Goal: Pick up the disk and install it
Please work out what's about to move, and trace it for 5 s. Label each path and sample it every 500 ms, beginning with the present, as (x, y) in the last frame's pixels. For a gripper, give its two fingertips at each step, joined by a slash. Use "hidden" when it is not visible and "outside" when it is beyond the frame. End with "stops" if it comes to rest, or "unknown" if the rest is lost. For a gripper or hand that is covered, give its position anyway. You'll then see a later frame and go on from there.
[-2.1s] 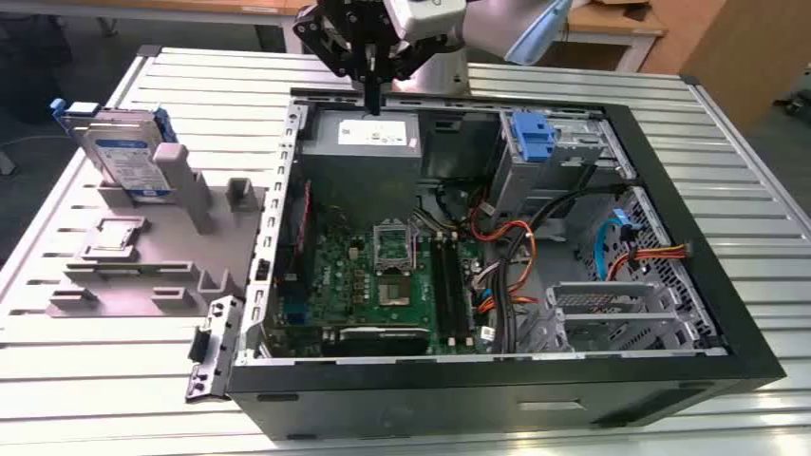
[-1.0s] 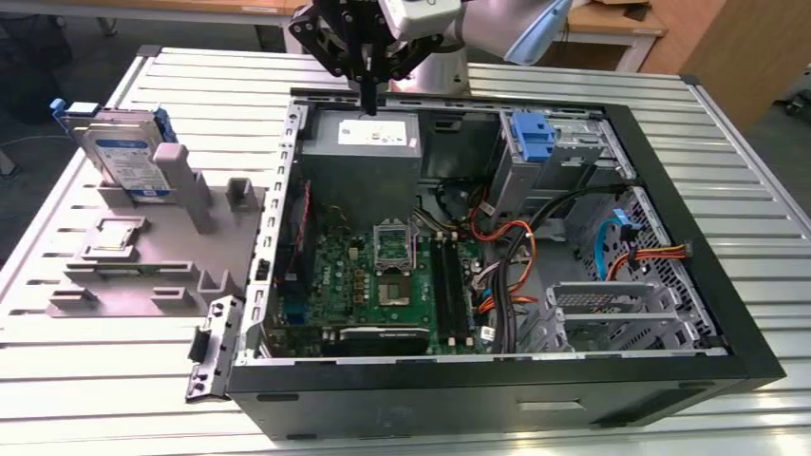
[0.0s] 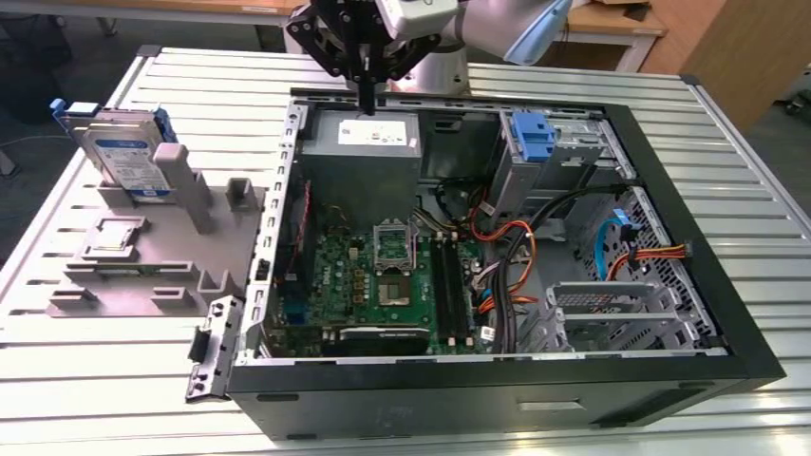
robot gripper: (364, 113)/(371, 113) (362, 113)/(370, 113) (361, 113)/(369, 113) (360, 113)/(367, 113) (358, 113)/(365, 113) (355, 113)/(362, 113) (354, 113)/(361, 113) (352, 113)/(359, 113) (349, 113)/(356, 113) (345, 112)/(352, 112) (341, 112)/(348, 112)

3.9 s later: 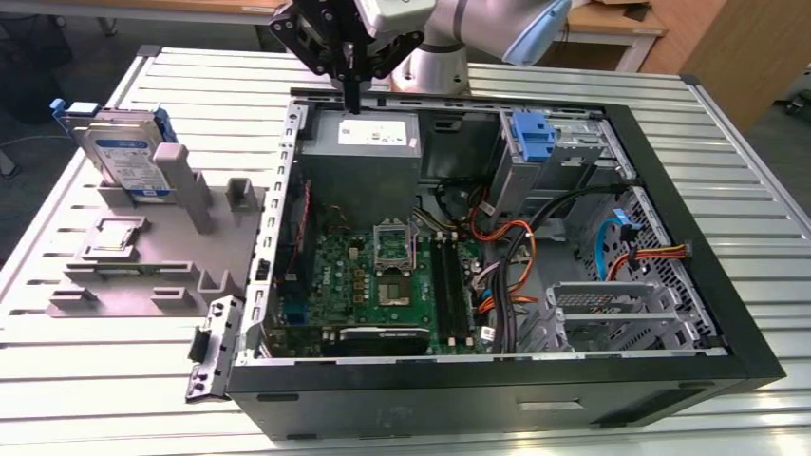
robot gripper: (350, 113)/(357, 113) (346, 112)/(353, 112) (342, 112)/(349, 112) (337, 112)/(345, 112) (333, 111)/(341, 111) (331, 111)/(339, 111) (330, 111)/(337, 111) (328, 111)/(336, 111) stops

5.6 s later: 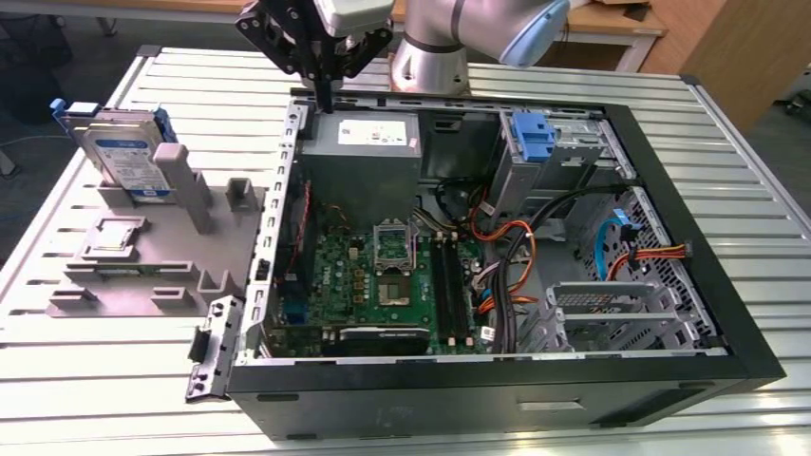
robot gripper: (322, 111)/(329, 111) (320, 111)/(327, 111) (317, 111)/(324, 111) (314, 111)/(321, 111) (311, 111)/(318, 111) (308, 110)/(315, 110) (305, 110)/(313, 110) (303, 110)/(310, 110) stops

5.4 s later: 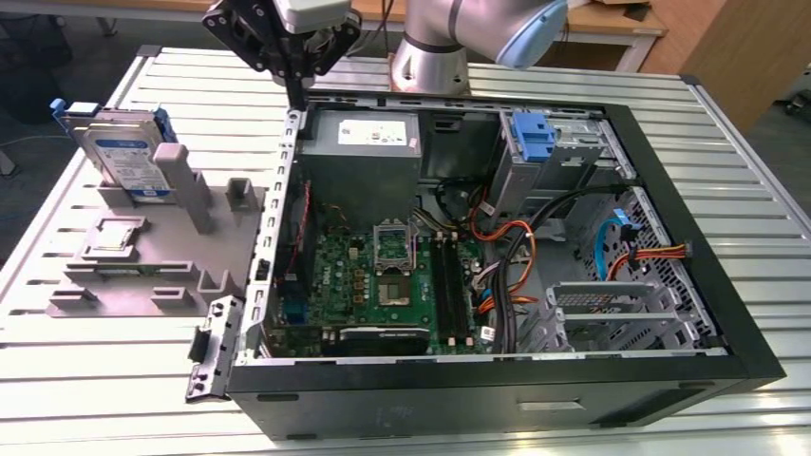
robot gripper: (294, 109)/(302, 109) (291, 109)/(299, 109) (289, 109)/(297, 109) (288, 109)/(295, 109) (286, 109)/(293, 109) (284, 109)/(291, 109) (282, 109)/(289, 109) stops

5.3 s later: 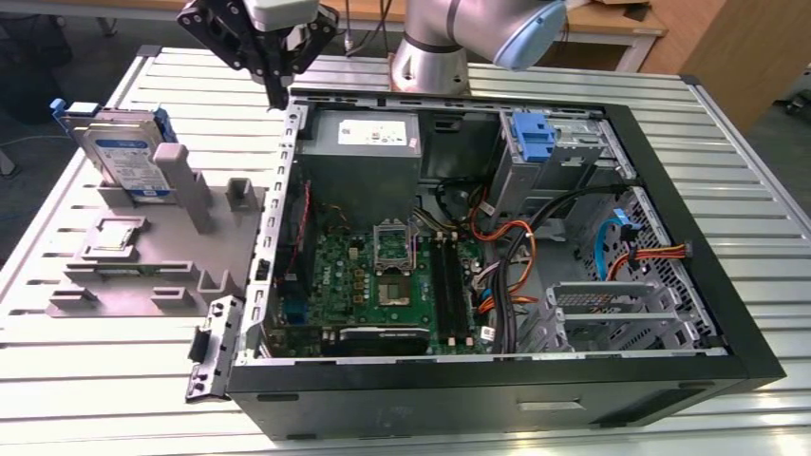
robot gripper: (275, 108)/(283, 108) (273, 108)/(281, 108) (272, 108)/(279, 108) (269, 108)/(276, 108) (266, 108)/(273, 108) (263, 107)/(271, 107) (261, 107)/(268, 107) (258, 106)/(266, 106) (256, 106)/(264, 106) stops

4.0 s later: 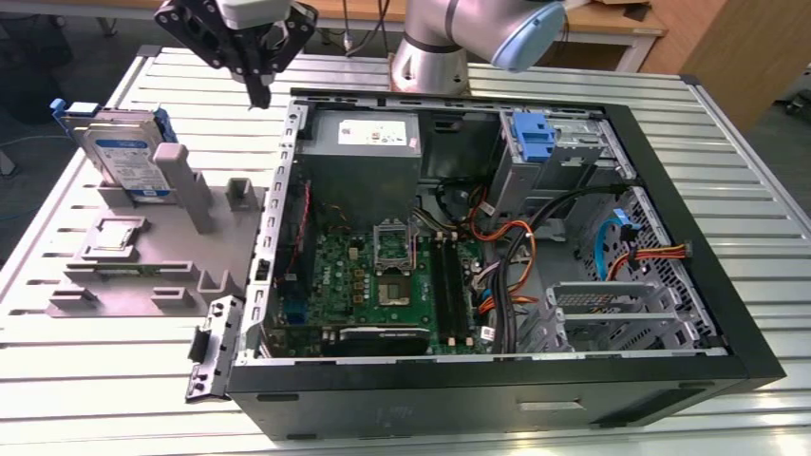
robot gripper: (256, 106)/(264, 106) (254, 106)/(261, 106) (252, 106)/(259, 106) (250, 106)/(257, 106) (248, 106)/(255, 106) (246, 106)/(254, 106) (245, 106)/(253, 106) stops

